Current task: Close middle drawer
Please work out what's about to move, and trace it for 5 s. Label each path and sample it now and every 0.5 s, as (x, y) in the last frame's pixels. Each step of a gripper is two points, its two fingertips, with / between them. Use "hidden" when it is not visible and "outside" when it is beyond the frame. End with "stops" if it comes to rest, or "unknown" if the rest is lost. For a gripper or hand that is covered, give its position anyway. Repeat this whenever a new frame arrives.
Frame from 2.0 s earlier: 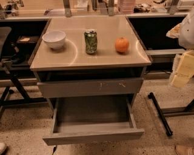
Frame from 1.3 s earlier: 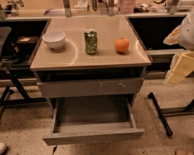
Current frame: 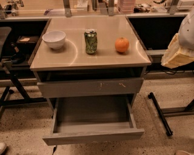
robot gripper with yellow fingers: (164, 65)/(162, 61) (163, 87)/(161, 83) (162, 108)/(161, 104) (161, 125)/(159, 121) (157, 132)/(156, 128) (151, 140)/(150, 136) (140, 150)/(139, 147) (138, 151)/(137, 147) (132, 151)/(130, 148) (126, 150)/(124, 147) (122, 146)/(120, 144)

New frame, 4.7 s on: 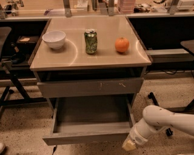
gray wooden drawer: (93, 119) (93, 119) (93, 119) (93, 119) (93, 119) (93, 116) (92, 113) (92, 111) stops
robot gripper with yellow fingers: (124, 149)/(123, 146) (121, 145)/(119, 143) (119, 143)/(117, 140) (118, 141)/(117, 139) (118, 141)/(117, 139) (117, 144)/(117, 134) (117, 148)/(118, 129) (116, 148)/(118, 127) (116, 143)/(116, 130) (116, 138)/(115, 133) (115, 134)/(114, 131)

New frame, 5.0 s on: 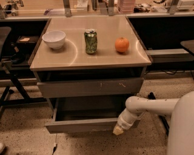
gray wooden drawer: (92, 111) (92, 111) (92, 111) (92, 110) (92, 109) (92, 107) (92, 106) (92, 106) (92, 106) (92, 105) (92, 104)
robot gripper with yellow fingers: (115, 134)/(114, 131) (115, 132)/(113, 130) (115, 132)/(113, 129) (114, 133)/(114, 128) (114, 136)/(114, 124) (113, 139)/(115, 120) (113, 136)/(114, 124) (114, 131)/(113, 128) (112, 126)/(111, 124) (112, 123)/(111, 120) (111, 119)/(110, 117)

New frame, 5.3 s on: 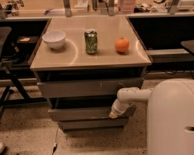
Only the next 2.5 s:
robot gripper with yellow fingers: (111, 117)/(110, 115) (110, 121)/(110, 112) (108, 125)/(111, 109) (109, 129)/(113, 107) (115, 132)/(118, 109) (119, 134)/(122, 111)

